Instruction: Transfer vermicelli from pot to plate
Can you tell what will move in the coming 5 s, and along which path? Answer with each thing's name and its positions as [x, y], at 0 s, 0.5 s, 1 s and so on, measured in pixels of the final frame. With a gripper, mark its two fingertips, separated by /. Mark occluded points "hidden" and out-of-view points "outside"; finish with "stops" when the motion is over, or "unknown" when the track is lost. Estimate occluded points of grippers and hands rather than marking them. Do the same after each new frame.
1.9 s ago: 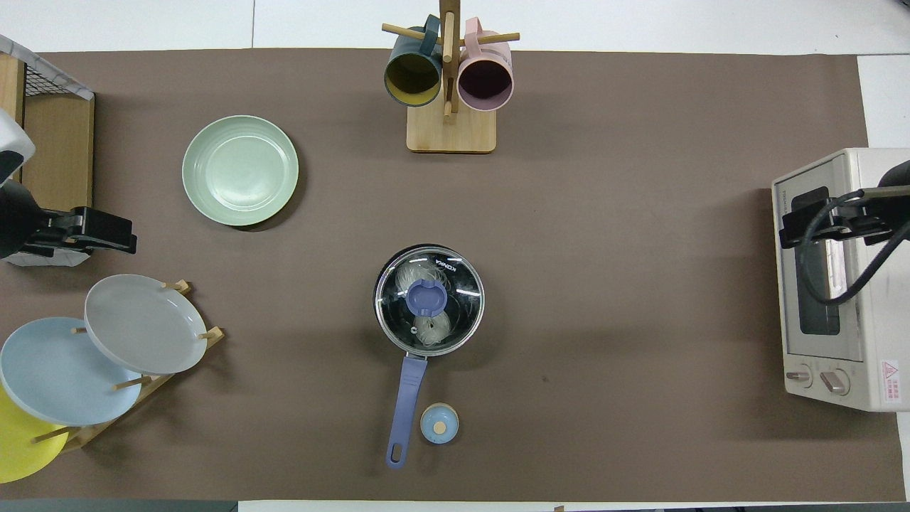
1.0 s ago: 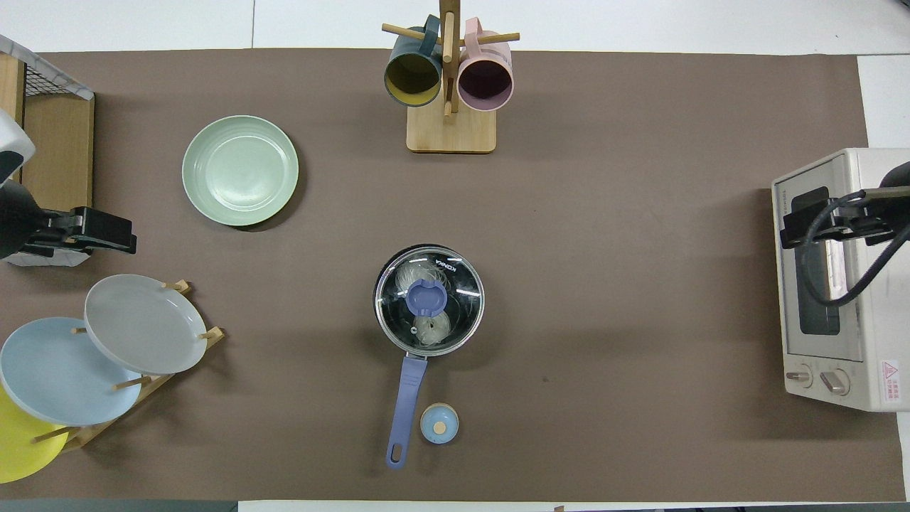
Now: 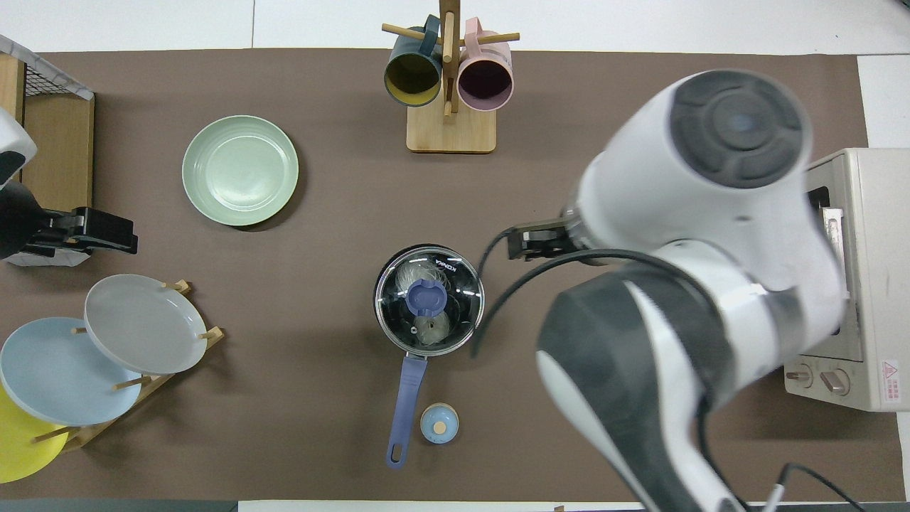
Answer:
glass lid with blue knob: [429, 299] [429, 299] [429, 299] [429, 299] hidden hidden hidden [537, 229] [612, 218] [626, 242] [633, 261]
robot's left gripper: [127, 243]/[48, 247] [126, 243]/[48, 247] [125, 242]/[47, 246] [125, 240]/[47, 244] [124, 235]/[46, 239] [122, 226]/[44, 230] [126, 224]/[48, 228] [276, 229]/[204, 234] [425, 263]/[369, 267] [426, 273]/[372, 278] [445, 291]/[392, 295]
robot's right gripper: [533, 255]/[467, 259] [461, 273]/[398, 273] [455, 276]/[395, 276] [460, 290]/[403, 290] [461, 301]/[406, 302] [451, 302]/[415, 303] [482, 267]/[444, 271] [583, 211]/[546, 217] [634, 214]/[600, 221] [644, 241]/[613, 249] [652, 260]/[618, 270]

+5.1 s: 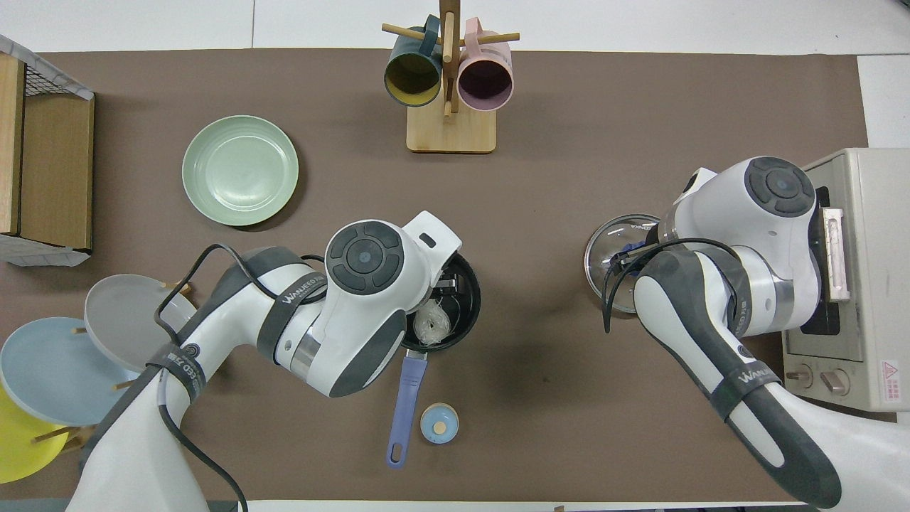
white vermicelli bundle: [425, 300] [417, 297] [410, 293] [397, 287] [227, 180] [243, 165] stops
robot's left gripper: [447, 294]/[394, 297] [452, 300]/[404, 303] [433, 297]/[422, 298] [365, 258]/[358, 259] [203, 174]/[196, 175] [229, 158]/[223, 159] [230, 157]/[225, 157] [230, 151]/[194, 150] [170, 176]/[99, 183] [181, 231]/[108, 236] [168, 243]/[92, 248]
robot's right gripper: [655, 260]/[616, 270] [669, 245]/[619, 259] [769, 220]/[706, 234] [842, 230]/[768, 243] [850, 233]/[775, 245] [863, 236]/[786, 246] [877, 238]/[799, 244] stops

